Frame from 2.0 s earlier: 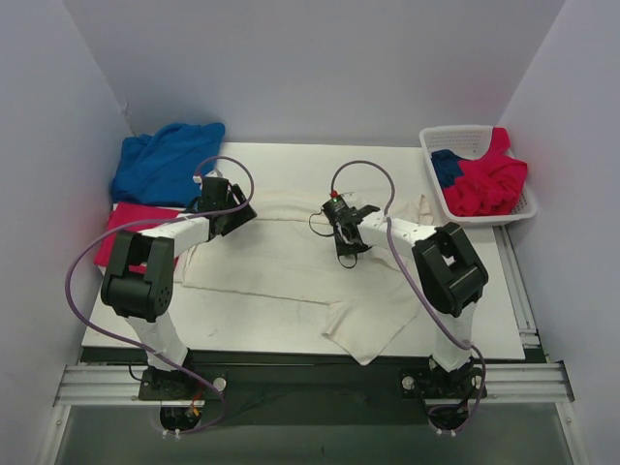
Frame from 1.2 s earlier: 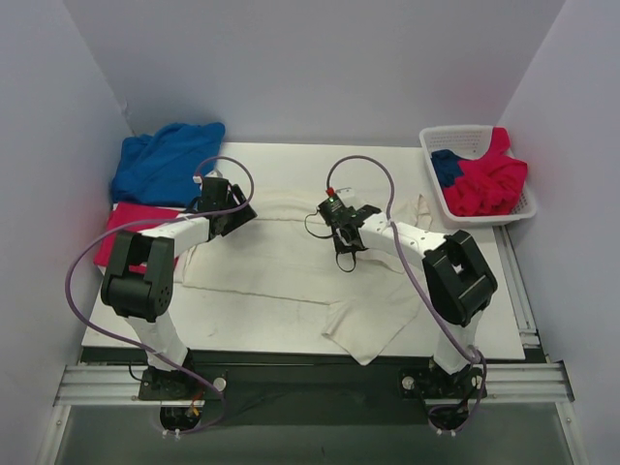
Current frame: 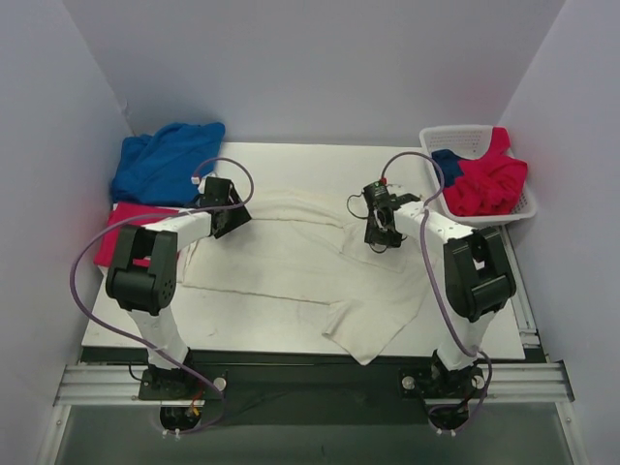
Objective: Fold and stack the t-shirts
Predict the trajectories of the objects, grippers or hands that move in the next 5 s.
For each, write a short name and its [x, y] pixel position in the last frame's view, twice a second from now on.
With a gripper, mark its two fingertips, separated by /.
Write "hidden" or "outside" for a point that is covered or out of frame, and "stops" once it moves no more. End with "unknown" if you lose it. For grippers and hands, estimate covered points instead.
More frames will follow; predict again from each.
robot's left gripper: [228, 229]/[247, 219] [224, 230]/[242, 220] [228, 227]/[246, 217] [228, 221]/[248, 212] [196, 270]/[216, 256] [180, 292]/[197, 277] [183, 282]/[192, 273] [188, 282]/[198, 273] [192, 285]/[198, 279] [195, 281]/[195, 281] [199, 283]/[199, 283]
robot's right gripper: [374, 244]/[388, 246] [390, 239]/[402, 242] [397, 232]/[407, 234] [410, 214]/[423, 217] [401, 261]/[413, 264] [393, 269]/[405, 271] [392, 271]/[403, 274] [392, 273]/[402, 275] [393, 275]/[403, 277] [397, 279]/[406, 281] [386, 321]/[401, 323]

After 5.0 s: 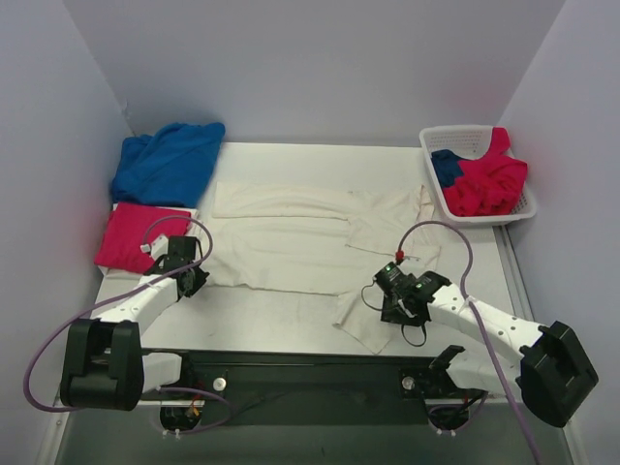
robot's left gripper: [199, 283]/[199, 283] [201, 282]/[201, 282] [201, 283]/[201, 283] [201, 283]/[201, 283] [201, 283]/[201, 283] [201, 283]/[201, 283] [201, 283]/[201, 283] [202, 285]/[202, 285] [190, 286]/[190, 286] [190, 284]/[190, 284] [196, 250]/[196, 250]
robot's right gripper: [389, 319]/[403, 321] [373, 339]/[388, 340] [375, 341]/[389, 342] [379, 347]/[392, 348] [377, 341]/[390, 341] [376, 344]/[392, 345] [381, 343]/[385, 343] [389, 342]/[392, 343] [409, 335]/[412, 335] [419, 302]/[423, 303] [422, 263]/[426, 264]

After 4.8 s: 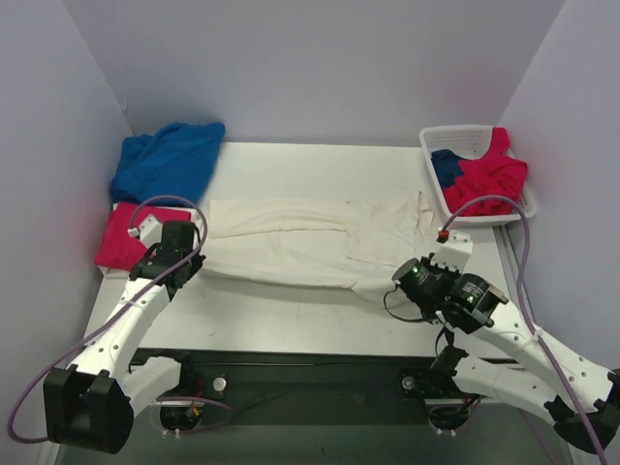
cream t-shirt: [321, 245] [317, 241] [316, 238] [316, 235] stops
robot's left gripper: [193, 262]/[193, 262] [198, 238]/[198, 238] [196, 230]/[196, 230] [200, 226]/[200, 226] [197, 215]/[211, 202] [206, 215]/[221, 203] [212, 235]/[228, 224] [211, 239]/[227, 227] stops
robot's right gripper: [427, 281]/[431, 282] [417, 250]/[420, 251] [411, 229]/[414, 230] [405, 221]/[408, 222] [409, 213]/[412, 214] [398, 207]/[414, 212] [373, 241]/[387, 244] [365, 245]/[378, 248] [366, 250]/[376, 253] [370, 250]/[374, 251] [369, 242]/[372, 243]

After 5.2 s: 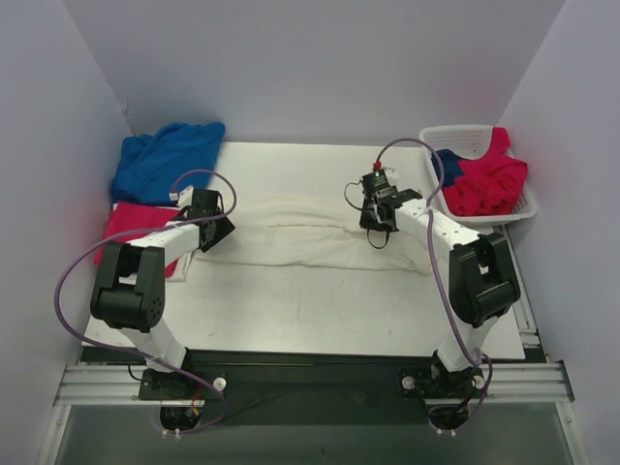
robot's left gripper: [212, 242]/[227, 230] [212, 244]/[228, 232] [212, 242]/[227, 230] [212, 243]/[226, 231] [211, 243]/[225, 231] [211, 243]/[225, 231] [211, 244]/[224, 232] [208, 249]/[221, 237] [206, 254]/[221, 242] [194, 232]/[208, 219] [182, 224]/[195, 210]
robot's right gripper: [365, 226]/[368, 226] [341, 215]/[350, 215] [362, 217]/[377, 218] [417, 256]/[431, 260] [421, 262]/[432, 266] [419, 268]/[422, 270] [434, 263]/[437, 264] [441, 265]/[447, 268] [353, 234]/[361, 235] [271, 244]/[279, 241] [248, 267]/[257, 263]

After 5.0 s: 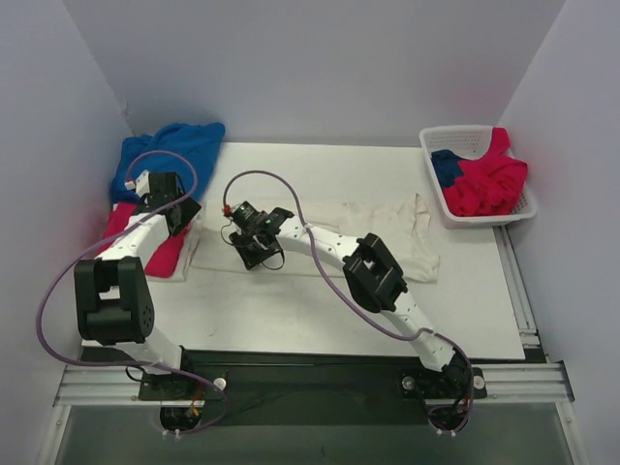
cream t-shirt: [316, 239] [322, 253] [318, 267] [318, 267] [313, 264] [303, 254] [299, 245] [293, 241] [288, 240] [283, 239] [282, 239]
robot's left gripper: [182, 224]/[195, 210] [192, 219]/[205, 206] [199, 217]/[212, 205] [216, 216]/[230, 205] [224, 218]/[238, 208] [226, 216]/[241, 206] [277, 209]/[292, 206] [327, 200]/[344, 205] [311, 195]/[330, 197] [284, 190]/[303, 189] [244, 162]/[263, 158]
robot's right gripper: [248, 268]/[257, 263] [262, 306]/[268, 300] [284, 292]/[293, 286] [364, 236]/[381, 238] [384, 239]/[399, 244] [358, 199]/[371, 205] [346, 175]/[360, 180] [379, 165]/[394, 172] [362, 218]/[379, 221] [299, 272]/[314, 266] [264, 288]/[278, 279]

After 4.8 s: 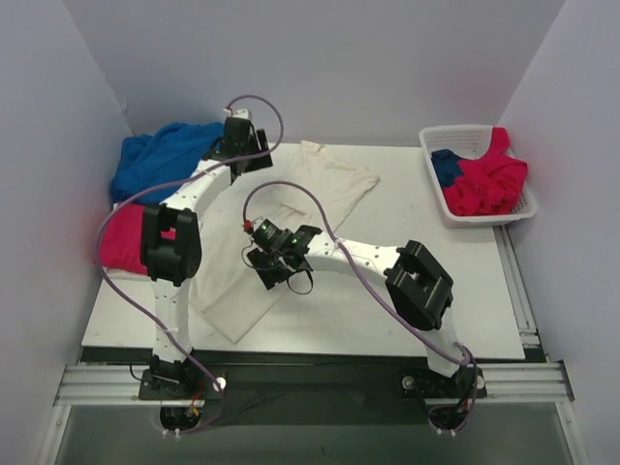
cream t-shirt: [282, 239] [282, 239] [301, 260] [319, 278] [324, 282] [316, 264] [307, 242] [305, 237] stops
robot's left gripper: [253, 166]/[272, 162] [247, 170]/[266, 166] [267, 177]/[285, 174] [322, 186]/[340, 187] [321, 202]/[340, 201] [308, 195]/[327, 191] [284, 170]/[303, 165] [285, 164]/[308, 163] [269, 206]/[295, 202] [238, 292]/[264, 287] [251, 310]/[264, 306]
robot's right gripper: [268, 284]/[282, 275] [264, 291]/[277, 282] [306, 308]/[319, 298] [341, 325]/[355, 318] [351, 299]/[369, 294] [356, 292]/[375, 289] [349, 282]/[367, 278] [346, 272]/[363, 270] [359, 286]/[374, 286] [350, 311]/[365, 308] [343, 316]/[358, 313]

